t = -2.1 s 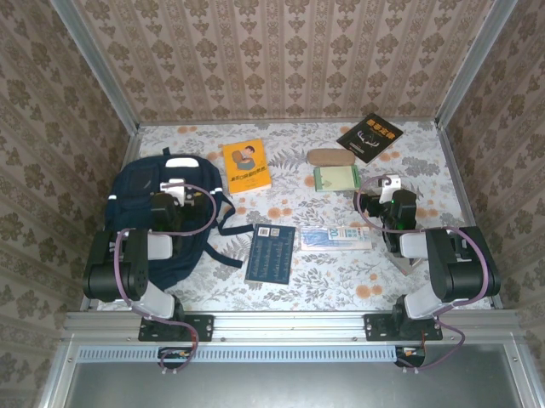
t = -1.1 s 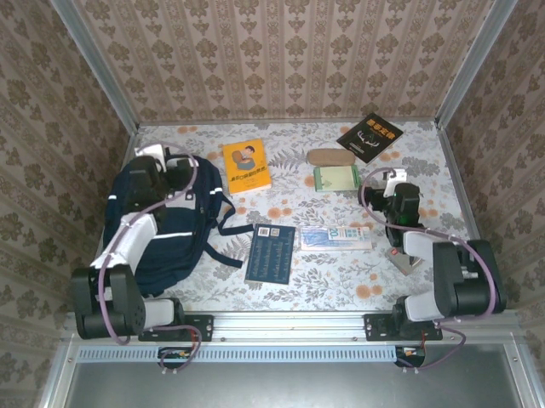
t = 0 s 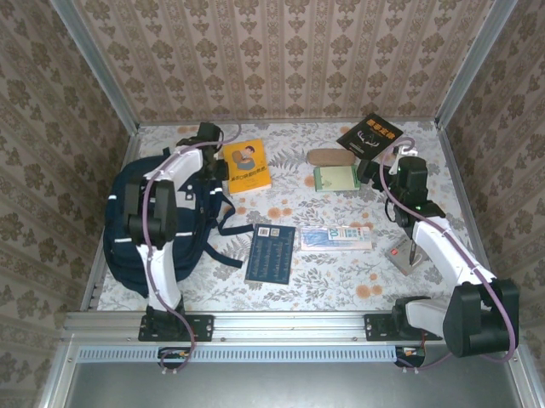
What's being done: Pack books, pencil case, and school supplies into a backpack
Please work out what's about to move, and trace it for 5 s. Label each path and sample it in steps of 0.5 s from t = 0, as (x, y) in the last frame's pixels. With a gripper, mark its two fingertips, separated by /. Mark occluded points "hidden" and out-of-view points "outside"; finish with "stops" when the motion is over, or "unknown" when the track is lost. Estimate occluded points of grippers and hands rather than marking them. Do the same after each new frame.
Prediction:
navy backpack: (162, 221) (177, 218) (211, 209) (217, 205) (215, 203) (213, 193) (217, 186) (218, 186) (218, 186) (216, 185) (214, 183)
yellow book: (247, 166) (255, 165) (281, 157) (285, 154) (282, 153) (284, 150) (286, 147) stops
left gripper: (225, 178)/(225, 173) (245, 181)/(246, 177) (269, 190)/(272, 185) (259, 212)/(262, 207) (240, 236)/(243, 232) (216, 243)/(220, 240) (232, 231)/(233, 224) (237, 235)/(242, 228) (236, 237)/(241, 230) (233, 237)/(238, 231) (229, 239)/(234, 235)
right gripper: (359, 178)/(361, 166) (349, 180)/(350, 168) (333, 176)/(334, 164) (313, 179)/(314, 169) (292, 185)/(293, 177) (280, 189)/(281, 182) (284, 182)/(284, 175) (285, 178)/(287, 171) (287, 186)/(288, 177) (283, 192)/(283, 183) (271, 211)/(263, 199)

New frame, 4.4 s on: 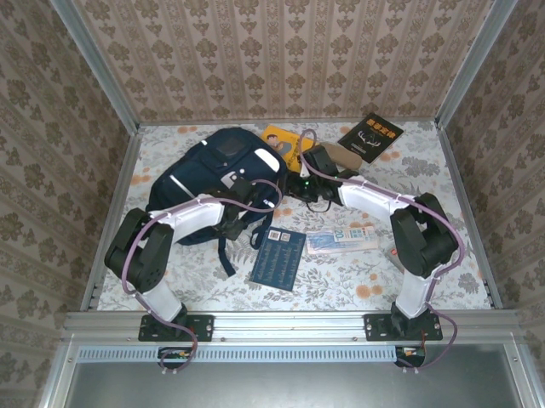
navy backpack: (216, 185) (214, 183) (211, 183) (207, 182) (206, 181) (205, 180) (205, 179) (204, 178) (204, 178) (210, 171) (212, 167)
left gripper: (234, 236)/(239, 230) (230, 239)/(235, 235) (230, 244)/(235, 238) (230, 240)/(234, 233) (228, 230)/(228, 223) (229, 226)/(229, 220) (229, 224)/(229, 217) (220, 224)/(219, 217) (211, 225)/(209, 218) (210, 218)/(208, 210) (217, 223)/(215, 215)
right gripper: (285, 189)/(287, 179) (274, 208)/(267, 196) (263, 208)/(257, 200) (256, 199)/(253, 194) (252, 193)/(249, 188) (251, 191)/(247, 187) (250, 191)/(246, 186) (249, 190)/(246, 185) (249, 189)/(246, 185) (252, 192)/(249, 187) (249, 183)/(247, 179)

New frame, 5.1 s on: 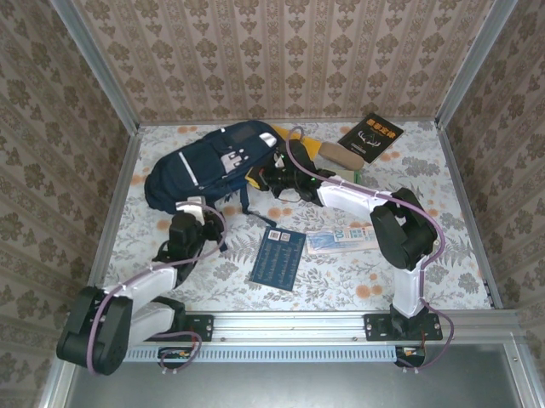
left gripper: (219, 225)/(216, 218) (226, 228)/(224, 219) (229, 218)/(227, 210) (230, 212)/(228, 203) (222, 214)/(220, 205) (215, 218)/(214, 209) (228, 219)/(226, 210) (237, 219)/(236, 210) (235, 215)/(234, 206) (221, 218)/(220, 210) (204, 226)/(202, 218)
right gripper: (249, 181)/(246, 177) (247, 180)/(244, 176) (246, 180)/(244, 175) (246, 179)/(243, 175) (248, 180)/(245, 176) (252, 183)/(249, 178) (253, 183)/(251, 178) (255, 183)/(252, 178) (255, 183)/(252, 178) (256, 185)/(253, 181) (262, 183)/(260, 178)

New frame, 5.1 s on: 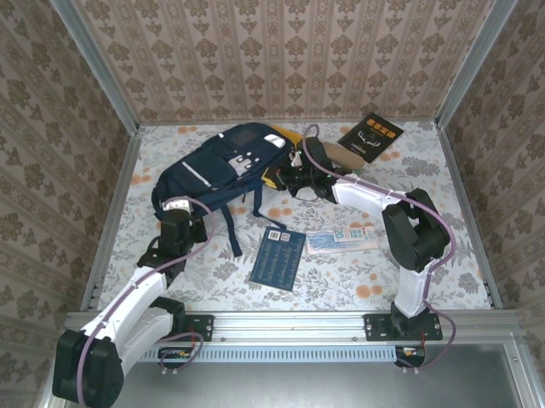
navy backpack: (221, 172) (228, 175) (235, 178) (242, 182) (242, 182) (251, 180) (263, 178) (270, 177) (274, 177) (277, 176) (279, 175)
dark blue book: (278, 258) (278, 258) (278, 258) (278, 258) (278, 258) (278, 258) (278, 258) (281, 260) (290, 264) (295, 265) (296, 265)
green notepad: (338, 182) (338, 182) (338, 182) (338, 182) (338, 182) (338, 182) (341, 182) (346, 182) (349, 183) stops
white and blue plastic packet: (342, 240) (342, 240) (342, 240) (342, 240) (342, 240) (342, 240) (342, 240) (346, 240) (356, 242) (360, 242) (362, 242)
left gripper: (201, 228)/(198, 219) (217, 232)/(215, 225) (233, 236)/(232, 231) (249, 241)/(250, 236) (249, 240)/(250, 236) (240, 240)/(241, 236) (240, 238)/(241, 235) (252, 237)/(253, 233) (269, 240)/(270, 237) (265, 230)/(266, 226) (247, 210)/(247, 207)
right gripper: (264, 182)/(261, 178) (266, 194)/(260, 186) (269, 207)/(259, 195) (271, 219)/(257, 204) (268, 224)/(260, 212) (279, 212)/(276, 205) (298, 197)/(294, 192) (304, 195)/(300, 190) (298, 214)/(294, 209) (300, 220)/(297, 214) (308, 216)/(306, 211)

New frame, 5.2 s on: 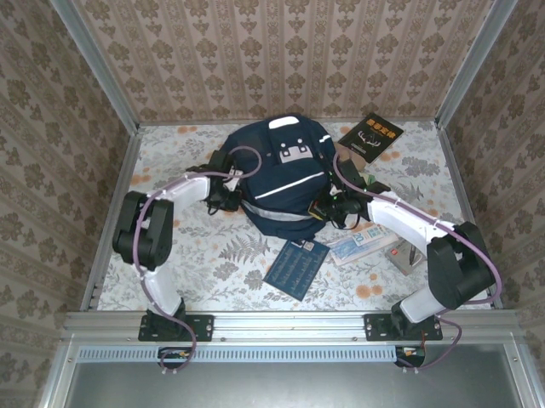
navy backpack: (280, 175) (281, 174) (278, 175) (276, 175) (276, 175) (250, 176) (224, 178) stops
dark blue book: (296, 265) (296, 265) (296, 265) (296, 265) (296, 265) (296, 265) (296, 265) (296, 265) (298, 262) (306, 247) (312, 235)
white and blue plastic packet: (363, 242) (363, 242) (363, 242) (363, 242) (363, 242) (363, 242) (363, 242) (363, 242) (363, 240) (366, 231) (368, 223)
left gripper: (239, 202)/(240, 199) (236, 195)/(236, 191) (230, 188)/(229, 176) (243, 183)/(242, 171) (256, 176)/(256, 167) (234, 181)/(234, 174) (213, 188)/(212, 181) (229, 193)/(227, 183) (247, 199)/(245, 187) (272, 211)/(270, 200) (292, 222)/(292, 212)
right gripper: (312, 214)/(309, 210) (308, 208)/(306, 204) (294, 205)/(292, 201) (302, 208)/(289, 198) (308, 208)/(300, 201) (294, 201)/(288, 194) (283, 201)/(277, 193) (297, 235)/(292, 225) (310, 259)/(306, 247) (316, 245)/(314, 235) (322, 234)/(320, 226)

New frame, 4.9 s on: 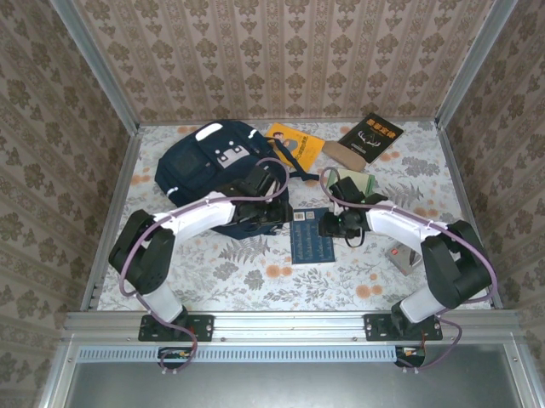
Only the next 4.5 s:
dark blue book: (312, 235) (311, 235) (310, 235) (307, 227) (306, 210) (307, 189) (309, 184) (310, 187) (314, 193) (318, 197)
left gripper: (292, 220)/(291, 210) (292, 229)/(297, 221) (291, 239)/(303, 231) (295, 231)/(304, 225) (298, 213)/(304, 208) (301, 191)/(306, 186) (303, 186)/(308, 182) (295, 191)/(305, 182) (272, 188)/(278, 177) (263, 196)/(266, 187)
right gripper: (322, 234)/(320, 225) (322, 236)/(321, 227) (322, 239)/(321, 228) (319, 236)/(316, 228) (322, 222)/(313, 210) (328, 202)/(313, 185) (323, 192)/(313, 180) (321, 189)/(315, 183) (324, 193)/(320, 189) (327, 197)/(323, 193)

